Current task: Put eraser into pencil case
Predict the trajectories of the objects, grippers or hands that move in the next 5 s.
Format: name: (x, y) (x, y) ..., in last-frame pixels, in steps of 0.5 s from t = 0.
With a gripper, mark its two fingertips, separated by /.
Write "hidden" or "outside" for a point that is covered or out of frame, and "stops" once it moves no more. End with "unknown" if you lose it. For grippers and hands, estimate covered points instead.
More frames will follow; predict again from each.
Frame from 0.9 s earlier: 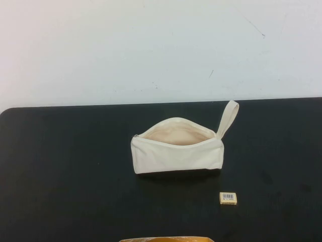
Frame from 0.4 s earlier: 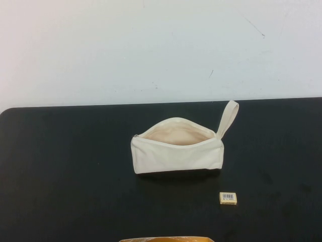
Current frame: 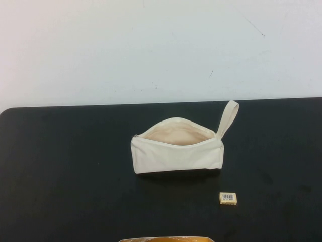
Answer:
small yellow eraser: (228, 198) (228, 198) (228, 198) (228, 198) (228, 198) (228, 198) (228, 198) (232, 203) hidden (176, 120) hidden
robot's right gripper: outside outside outside outside (259, 179)/(260, 178) (215, 181)/(240, 175) (217, 197)/(239, 191) (225, 206)/(239, 203) (197, 132)/(209, 127) (172, 125)/(190, 119) (191, 75)/(192, 74)

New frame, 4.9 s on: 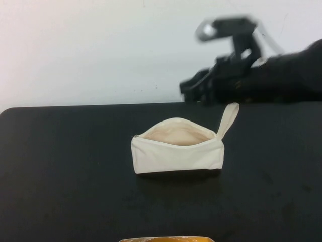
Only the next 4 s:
robot's right gripper: (184, 87)/(187, 86) (268, 104)/(268, 104) outside outside outside outside stops

